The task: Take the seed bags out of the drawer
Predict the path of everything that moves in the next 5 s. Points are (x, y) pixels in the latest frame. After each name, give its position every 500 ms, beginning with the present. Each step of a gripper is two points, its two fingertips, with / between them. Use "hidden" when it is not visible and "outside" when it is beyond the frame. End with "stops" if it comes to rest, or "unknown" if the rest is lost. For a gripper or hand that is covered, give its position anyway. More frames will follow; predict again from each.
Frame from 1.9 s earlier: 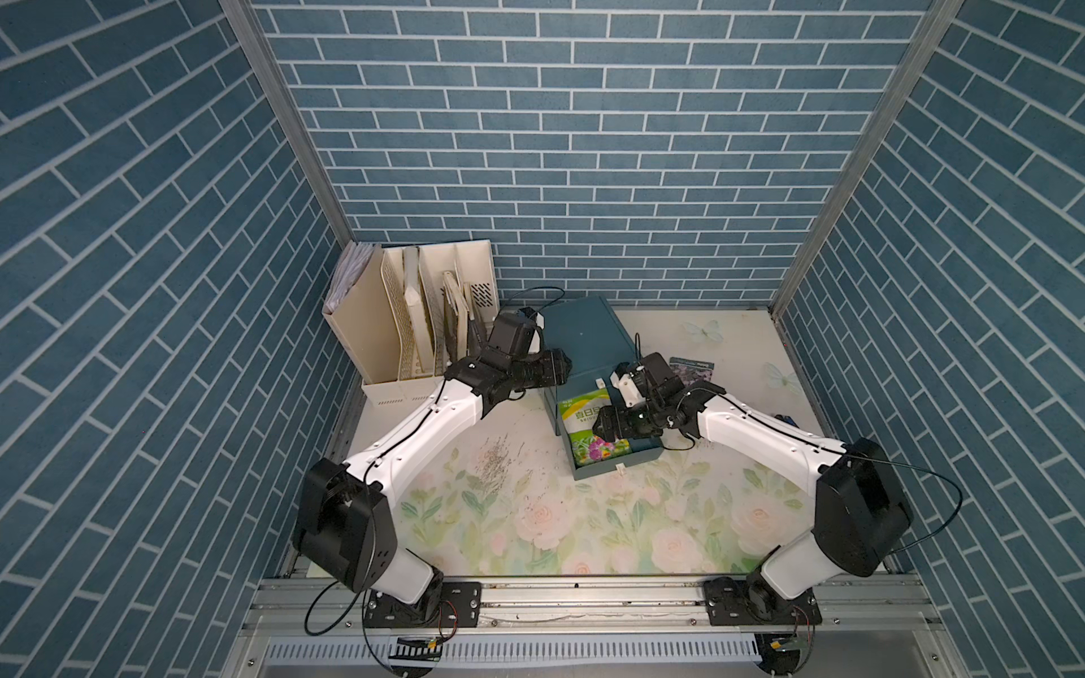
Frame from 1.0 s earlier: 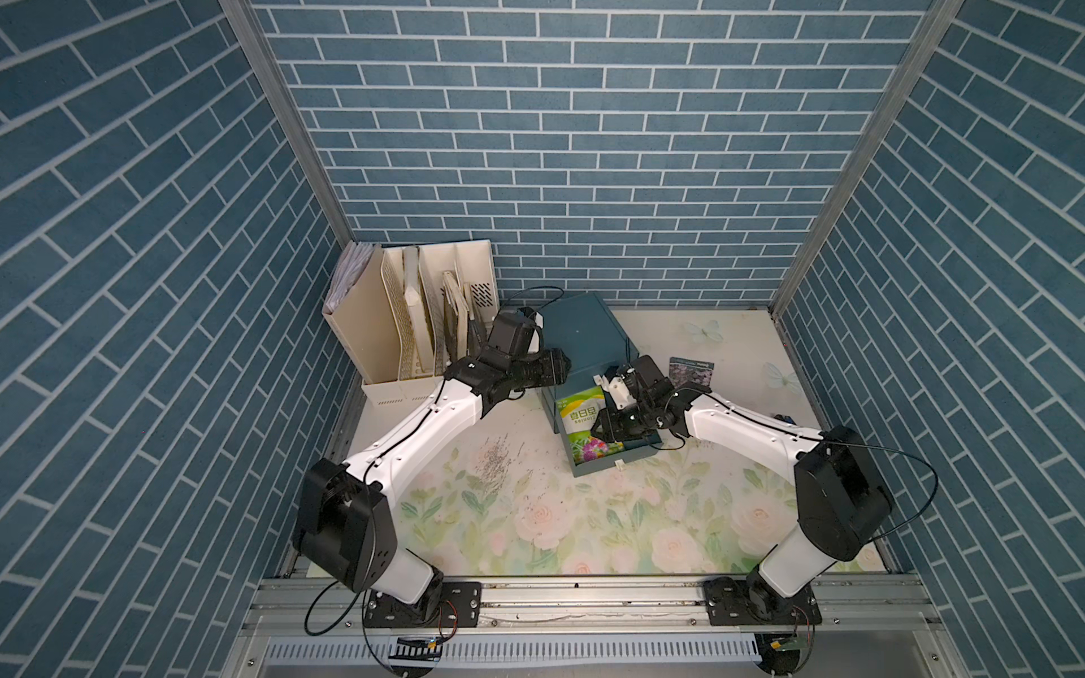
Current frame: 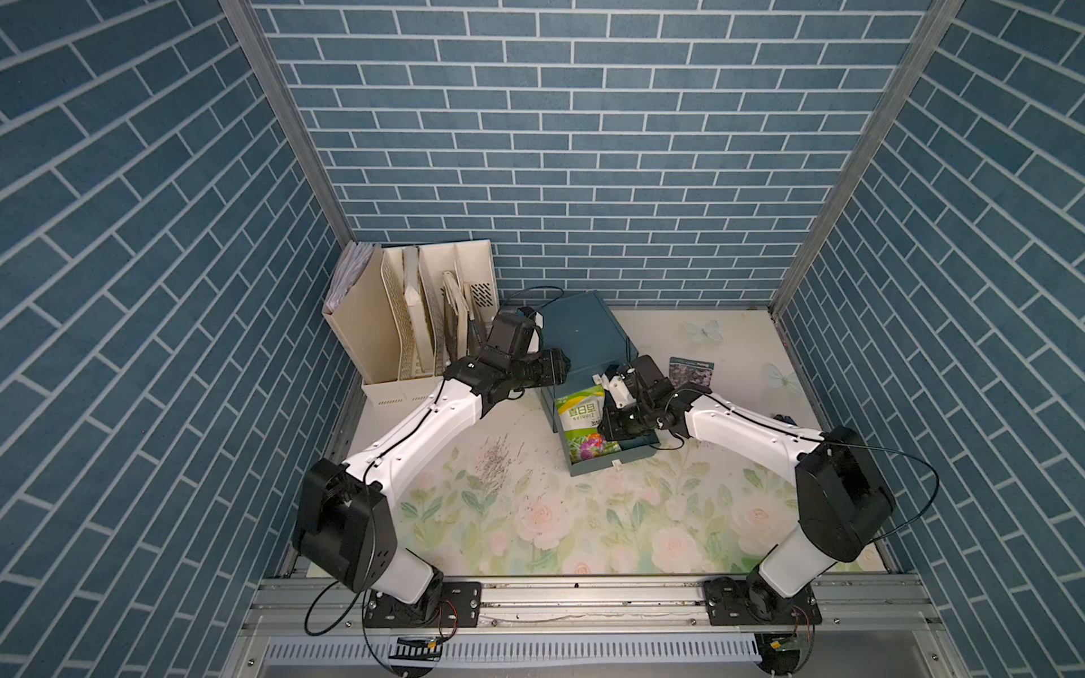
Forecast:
green seed bag: (588, 424) (590, 422) (596, 419) (612, 417) (646, 418) (697, 414) (718, 427) (721, 442) (729, 451) stops
robot's right gripper: (598, 430)/(599, 430) (602, 422)/(603, 422) (608, 419)/(609, 419) (624, 421)/(625, 421) (659, 423)/(660, 423) (710, 422)/(711, 422) (731, 434)/(733, 434) (734, 448)/(735, 449) (741, 463)/(744, 464) (737, 458)/(755, 466) (720, 435)/(746, 444)

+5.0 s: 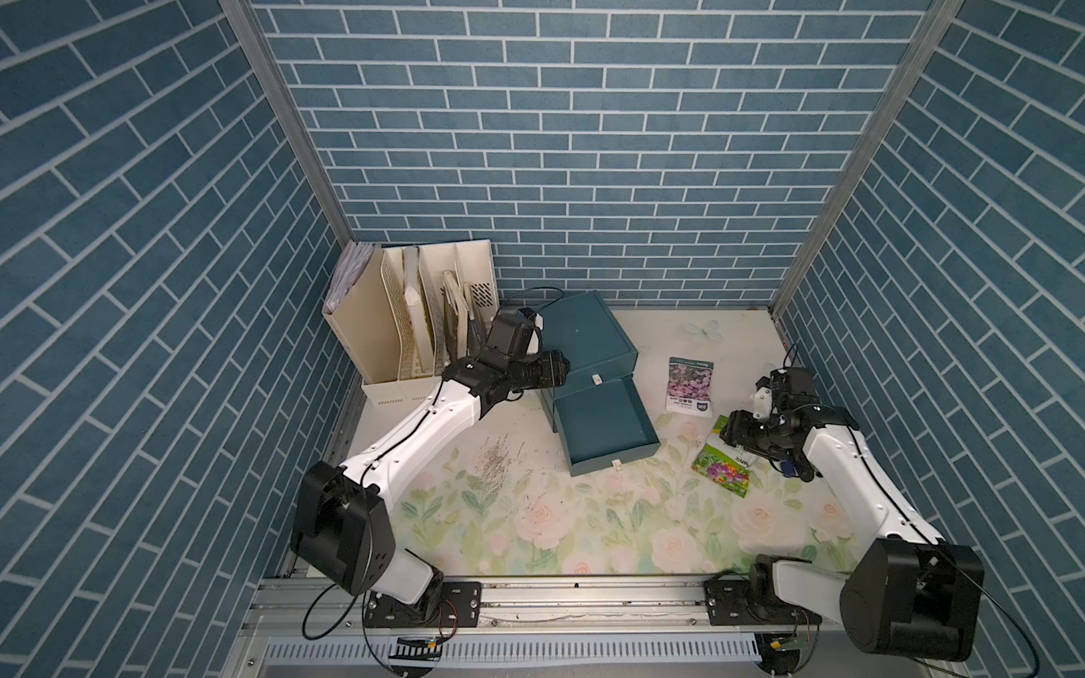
teal middle drawer: (605, 424) (605, 424) (605, 424) (605, 424) (605, 424) (605, 423) (605, 422) (605, 417) (601, 408) (595, 395) (591, 384)
robot's right gripper: (720, 435)/(746, 444) (681, 434)/(704, 436) (643, 464)/(664, 461) (621, 475)/(644, 470) (615, 471)/(638, 465) (610, 463)/(633, 458) (609, 460)/(632, 454) (604, 456)/(627, 450) (598, 445)/(621, 438) (597, 424)/(620, 418) (592, 411)/(614, 406)

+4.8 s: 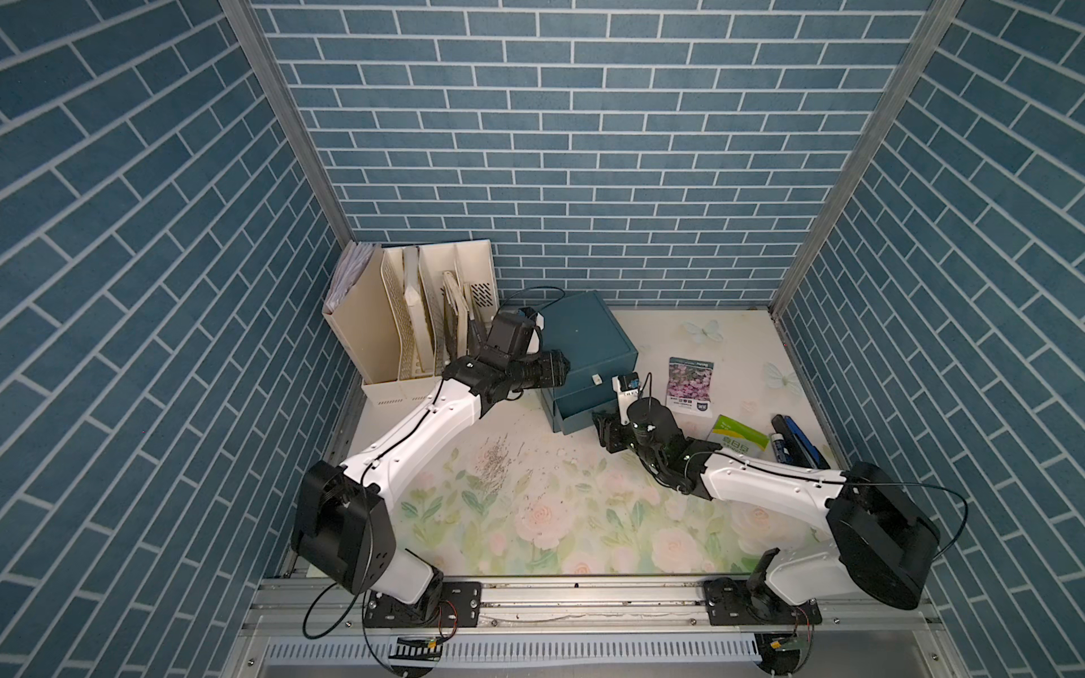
robot's right gripper: (594, 415)/(616, 409) (589, 408)/(610, 403) (582, 401)/(603, 396) (581, 397)/(603, 393) (580, 400)/(606, 396) (584, 417)/(618, 415) (586, 417)/(608, 424) (585, 415)/(599, 423) (589, 416)/(599, 424) (587, 412)/(595, 418) (591, 413)/(593, 415)

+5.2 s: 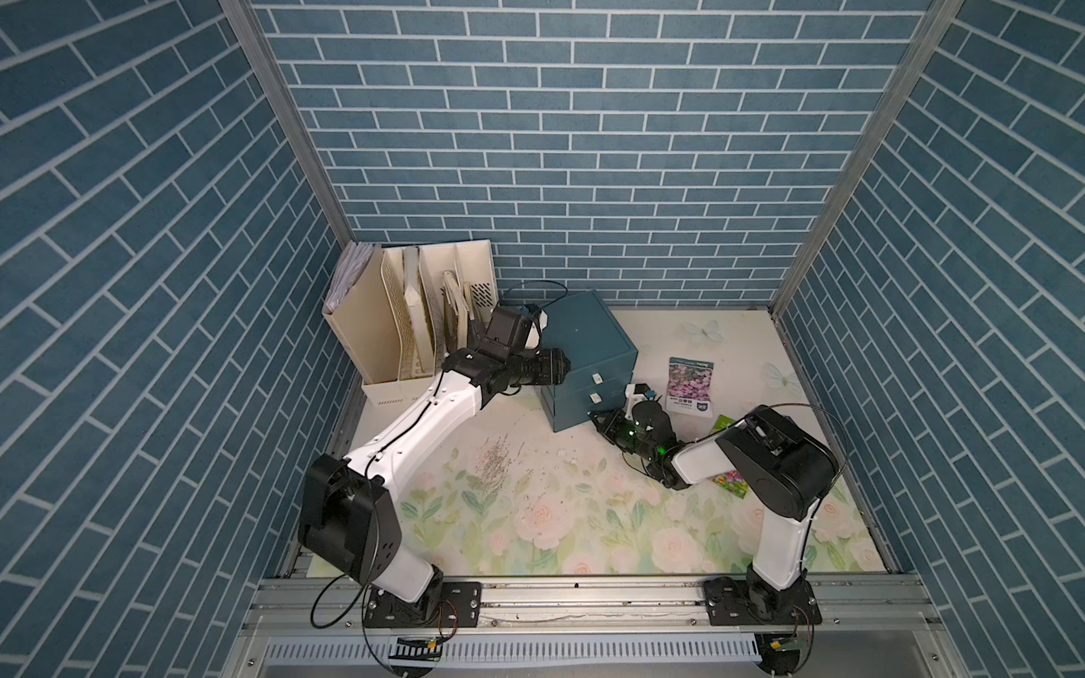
orange flower seed bag: hidden hidden (578, 408) (581, 420) (584, 433) (586, 444) stops
teal bottom drawer: (585, 390) (585, 396) (588, 408) (591, 423) (594, 437) (596, 447) stops
robot's right gripper: (592, 414)/(592, 414) (593, 421)/(593, 422) (595, 437)/(596, 438) (599, 457)/(599, 458) (602, 474)/(602, 475) (607, 490)/(608, 490) (607, 490)/(616, 493) (596, 454)/(615, 458) (594, 443)/(621, 445) (594, 447)/(622, 446) (590, 451)/(617, 449)

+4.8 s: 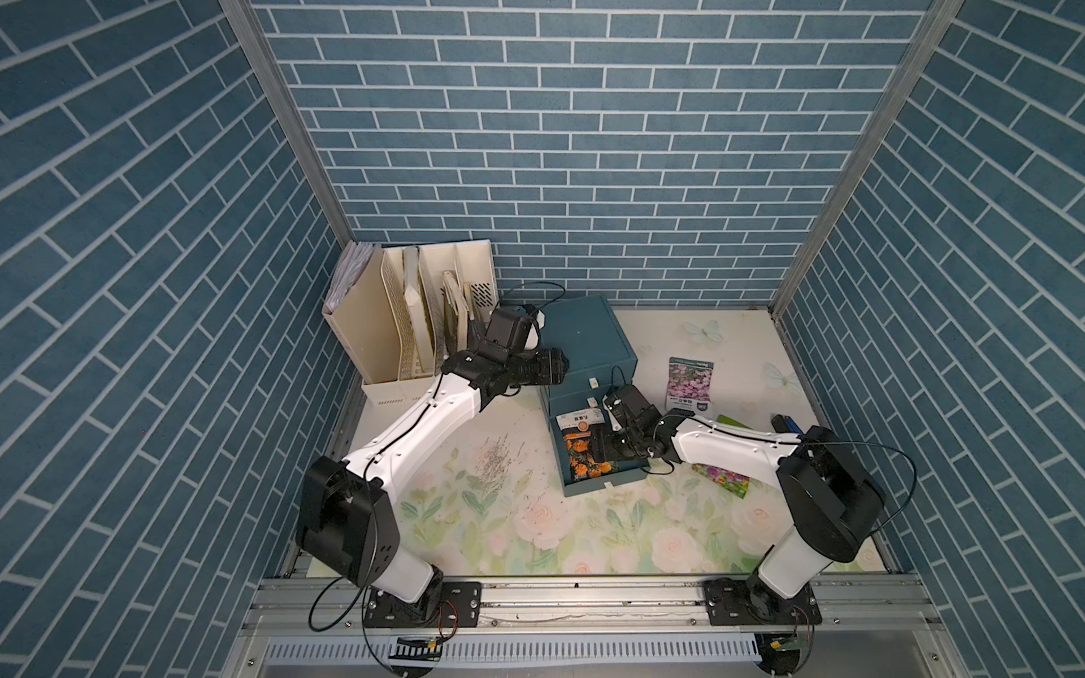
robot's right gripper: (589, 449)/(617, 447) (588, 451)/(615, 449) (580, 454)/(603, 451) (583, 454)/(598, 452) (588, 453)/(591, 453) (585, 453)/(592, 452) (581, 451)/(605, 449) (585, 446)/(612, 444) (589, 443)/(620, 440) (580, 445)/(608, 441) (576, 446)/(598, 443)

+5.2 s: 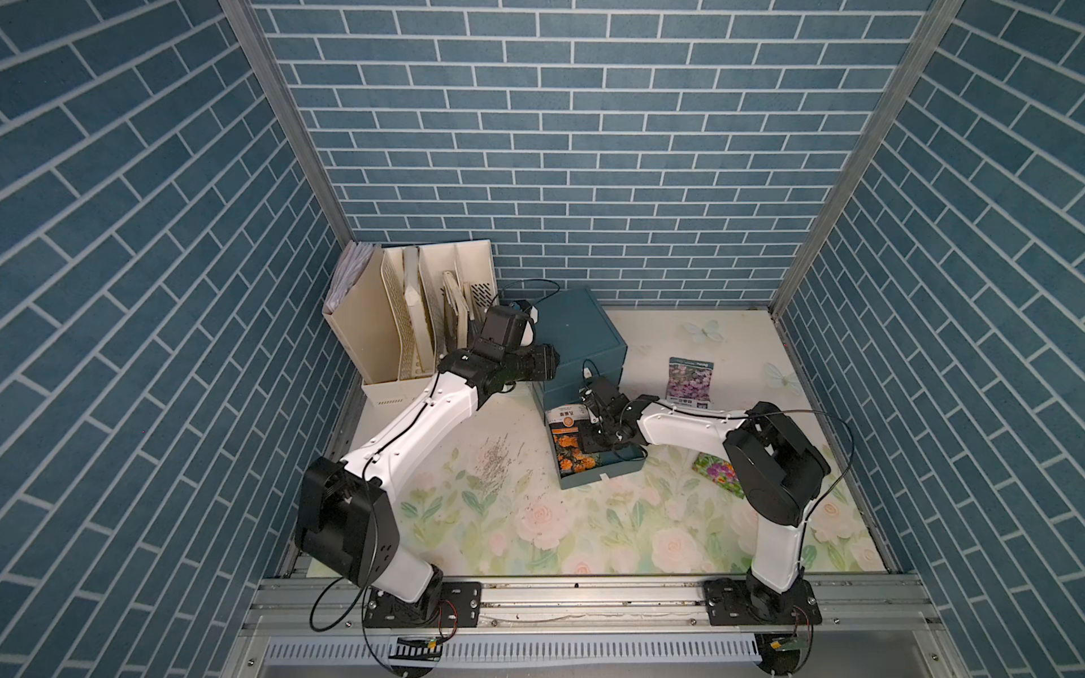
orange flower seed bag: (575, 439) (575, 439) (573, 439) (577, 436) (585, 432) (591, 429) (606, 433) (645, 428) (683, 416) stops
robot's right gripper: (577, 445)/(594, 443) (584, 444)/(584, 444) (584, 444)/(585, 444) (589, 440)/(590, 440) (602, 433)/(603, 433) (607, 429)/(608, 429) (620, 435)/(621, 435) (663, 432)/(663, 432) (701, 421)/(701, 421) stops

